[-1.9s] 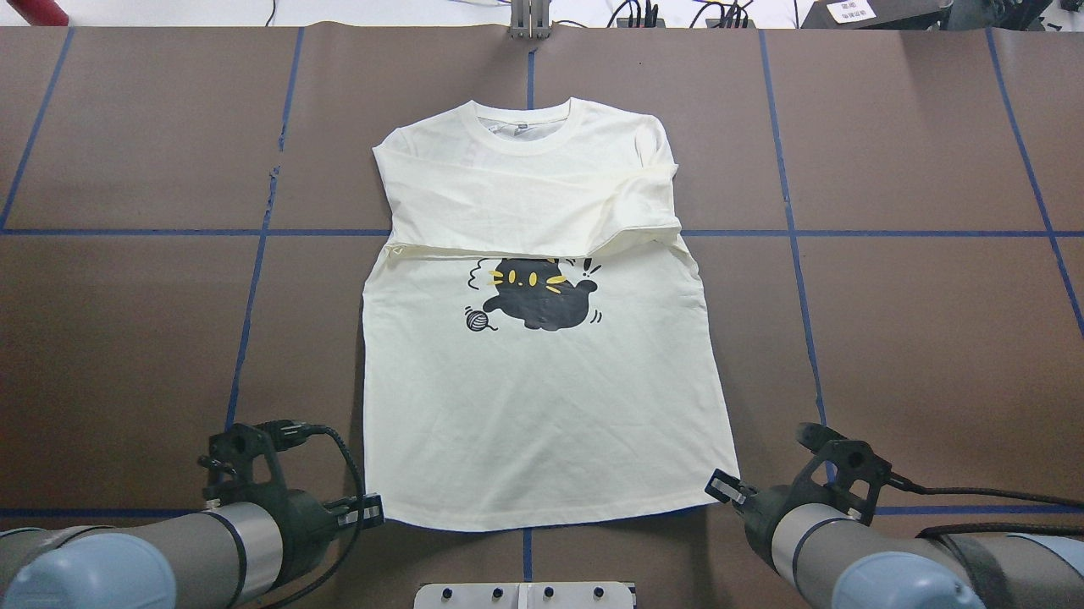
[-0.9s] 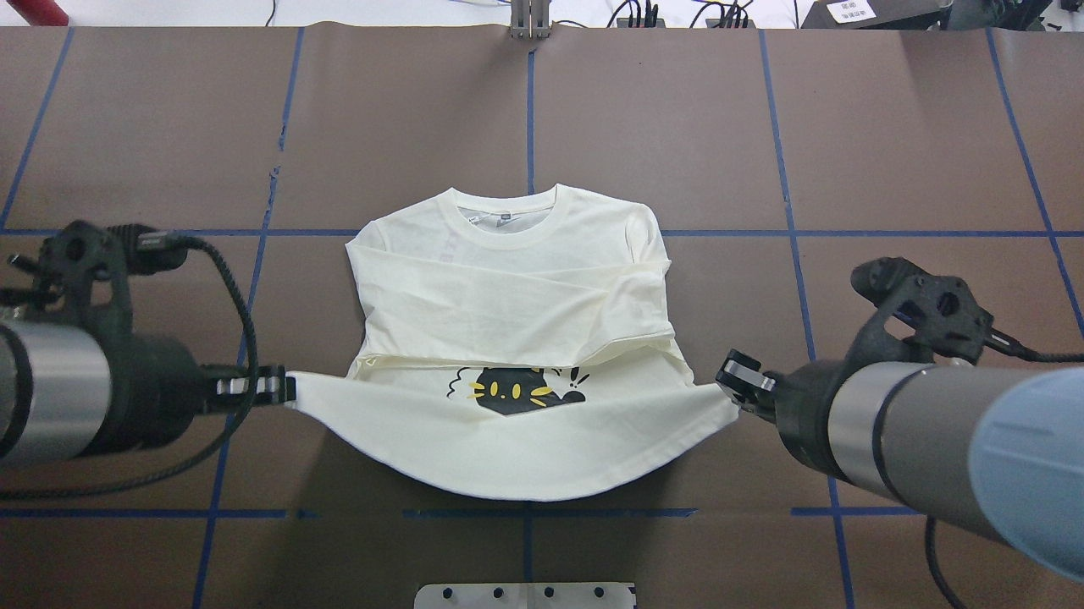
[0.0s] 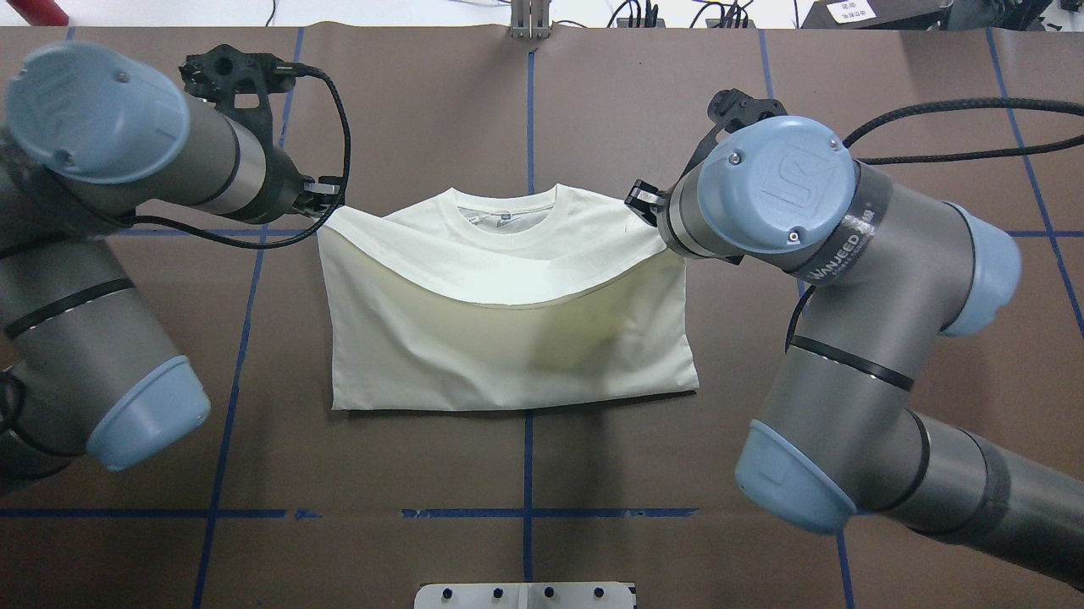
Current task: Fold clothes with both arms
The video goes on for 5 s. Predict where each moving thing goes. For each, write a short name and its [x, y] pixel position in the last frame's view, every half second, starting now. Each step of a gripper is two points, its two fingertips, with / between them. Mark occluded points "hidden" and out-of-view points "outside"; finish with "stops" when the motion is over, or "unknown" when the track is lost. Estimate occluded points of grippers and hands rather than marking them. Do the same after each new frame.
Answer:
robot's left gripper: [314, 209]/[316, 209] [338, 201]/[339, 201] [338, 197]/[338, 197] [337, 198]/[338, 198] [326, 197]/[354, 199] [293, 236]/[356, 243] [295, 328]/[334, 330] [314, 367]/[350, 368] [328, 384]/[361, 385] [339, 392]/[359, 393] [340, 375]/[341, 375]
robot's right gripper: [669, 233]/[671, 234] [665, 215]/[667, 216] [674, 211]/[675, 211] [688, 204]/[689, 205] [672, 200]/[694, 209] [642, 187]/[704, 206] stops

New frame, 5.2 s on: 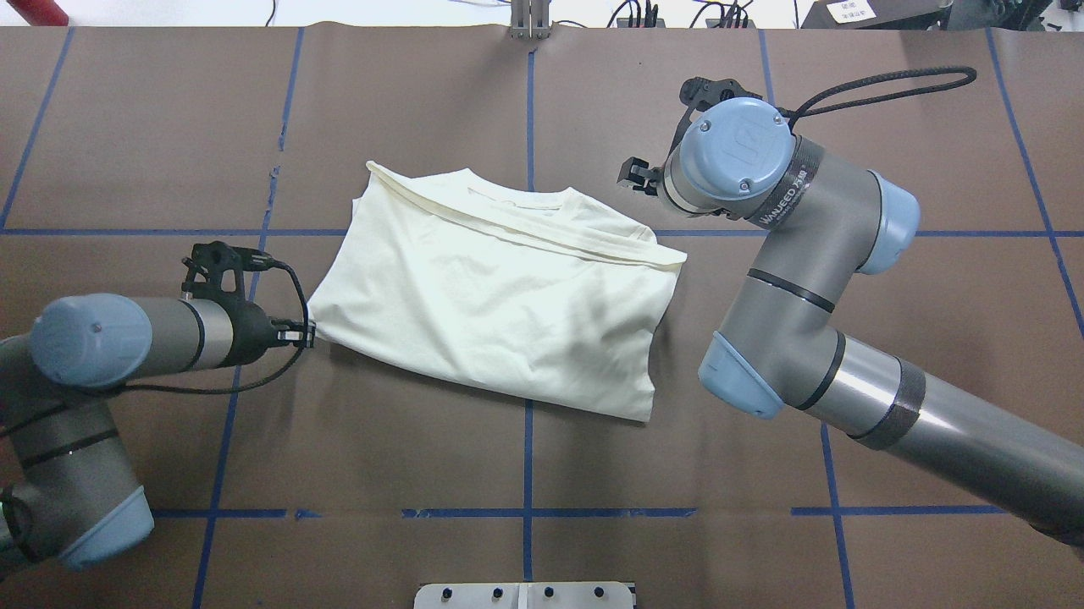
white T-shirt: [501, 289] [474, 259] [458, 231] [450, 229] [449, 228] [449, 228] [449, 228] [449, 228] [449, 228] [457, 231] [488, 243]
robot's left gripper: [313, 326]/[314, 327] [302, 191]/[304, 192] [333, 118]/[335, 118] [276, 84]/[309, 93] [239, 84]/[293, 101] [238, 85]/[292, 101] [236, 86]/[290, 103] stops
robot's right gripper: [641, 188]/[703, 207] [639, 188]/[702, 207] [634, 187]/[697, 207] [605, 199]/[663, 223] [556, 201]/[596, 220] [554, 226]/[586, 240] [557, 239]/[588, 252] [560, 244]/[587, 256] [565, 248]/[578, 254] [572, 249]/[572, 249] [615, 263]/[615, 263]

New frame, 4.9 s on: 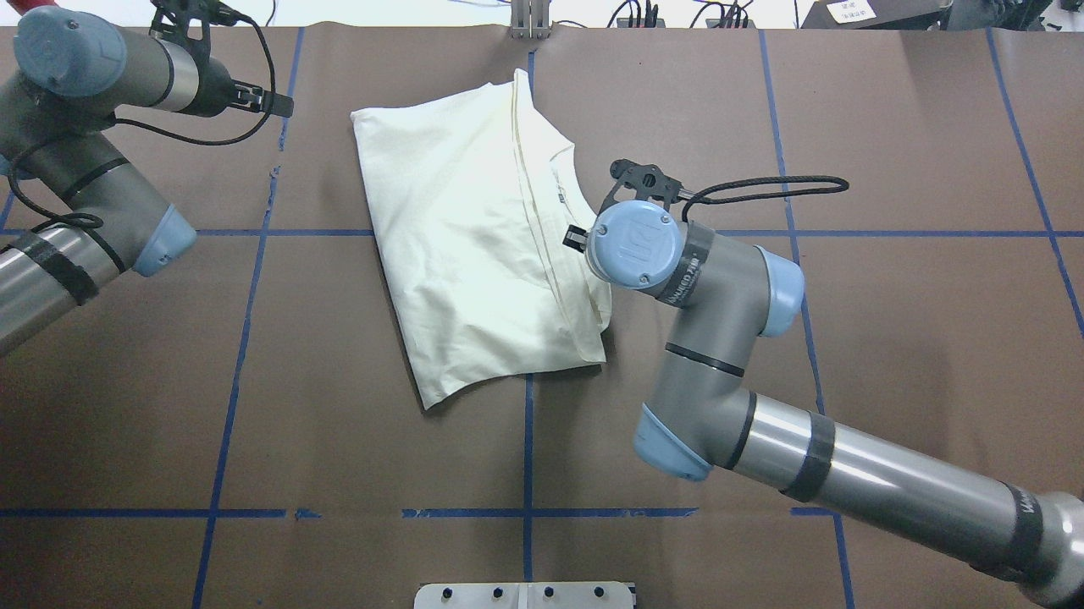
white T-shirt: [479, 239] [541, 275] [552, 282] [553, 283] [554, 283] [554, 283] [554, 283] [554, 283] [556, 283] [561, 285] [567, 288]
robot's right gripper: [606, 257]/[606, 257] [665, 319]/[665, 319] [653, 328]/[678, 333] [612, 380]/[678, 372] [610, 430]/[674, 409] [621, 434]/[656, 421] [622, 438]/[649, 428] [629, 433]/[631, 432] [632, 413]/[632, 413] [686, 422]/[686, 422] [694, 438]/[694, 438]

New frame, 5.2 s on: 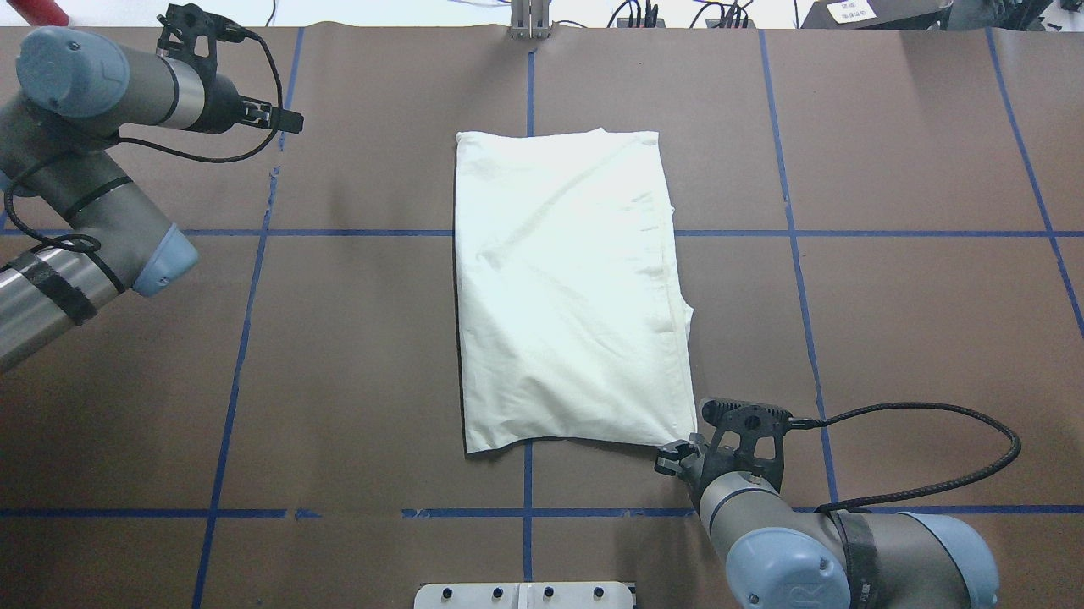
robot's left gripper: [247, 110]/[300, 124] [254, 112]/[308, 124] [317, 180]/[369, 176] [376, 312]/[426, 295] [428, 394]/[460, 374] [443, 429]/[474, 408] [452, 449]/[485, 429] [463, 444]/[495, 426] stops
robot's right gripper: [693, 440]/[693, 440] [657, 420]/[690, 425] [628, 368]/[693, 386] [627, 350]/[689, 374] [630, 345]/[690, 371] stops

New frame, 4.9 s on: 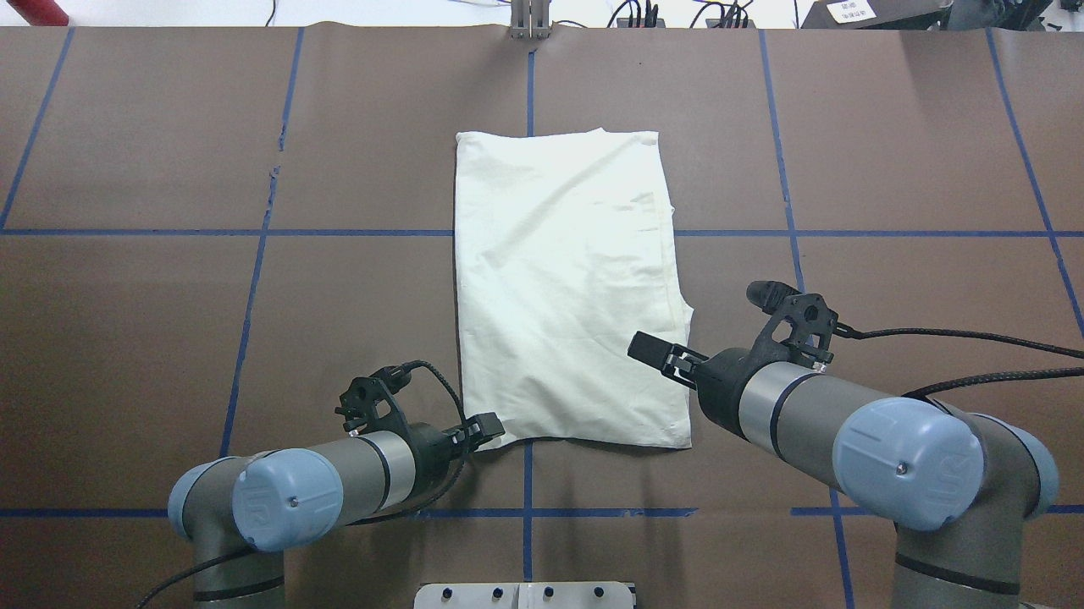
robot's left gripper: [464, 446]/[500, 426] [469, 442]/[500, 425] [479, 436]/[492, 429] [492, 429]/[494, 429] stops
robot's right gripper: [634, 344]/[694, 371] [635, 344]/[695, 371] [635, 345]/[695, 372] [637, 346]/[690, 378] [642, 369]/[679, 410] [618, 389]/[653, 432] [621, 399]/[654, 441] [618, 407]/[651, 448] [618, 400]/[650, 441] stops

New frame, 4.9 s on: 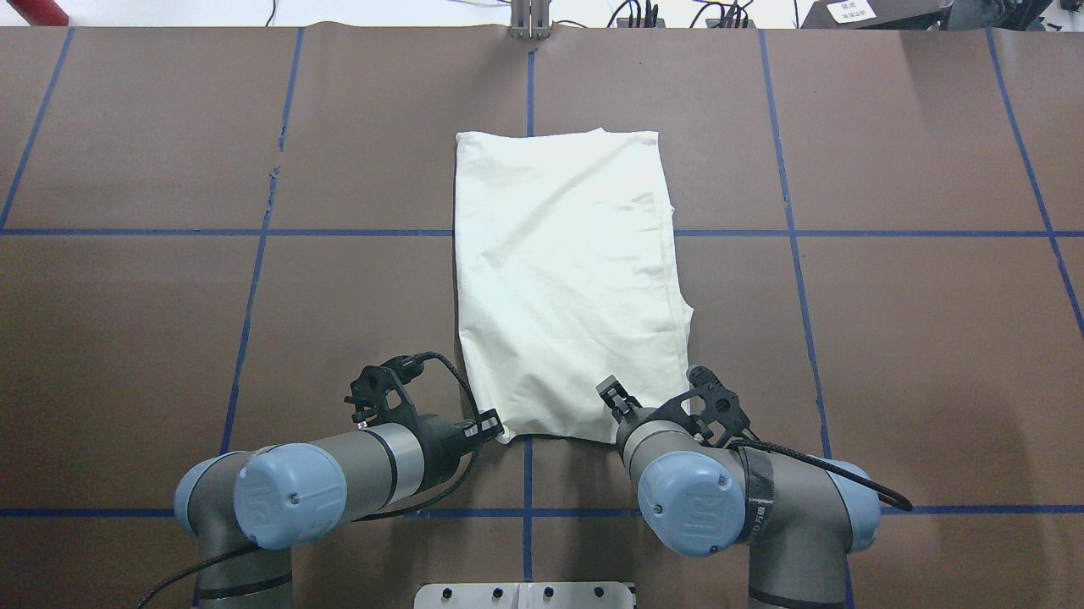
white T-shirt: [569, 289] [569, 289] [564, 295] [546, 317] [533, 335] [531, 333] [531, 323] [532, 313] [530, 307] stops
robot's left gripper: [498, 426]/[499, 425] [498, 426]/[499, 425] [500, 425]/[501, 424] [497, 430]/[498, 430] [464, 445]/[466, 444] [452, 415]/[454, 414] [449, 351]/[451, 350] [447, 298]/[449, 297] [441, 258]/[442, 258] stops
robot's right gripper: [614, 393]/[647, 435] [610, 390]/[639, 431] [623, 399]/[624, 401] [619, 380]/[620, 383] [637, 393]/[639, 395] [614, 368]/[616, 371] [599, 313]/[600, 315] [579, 276]/[580, 278] [582, 259]/[584, 261] [575, 252]/[576, 254] [575, 250]/[578, 254]

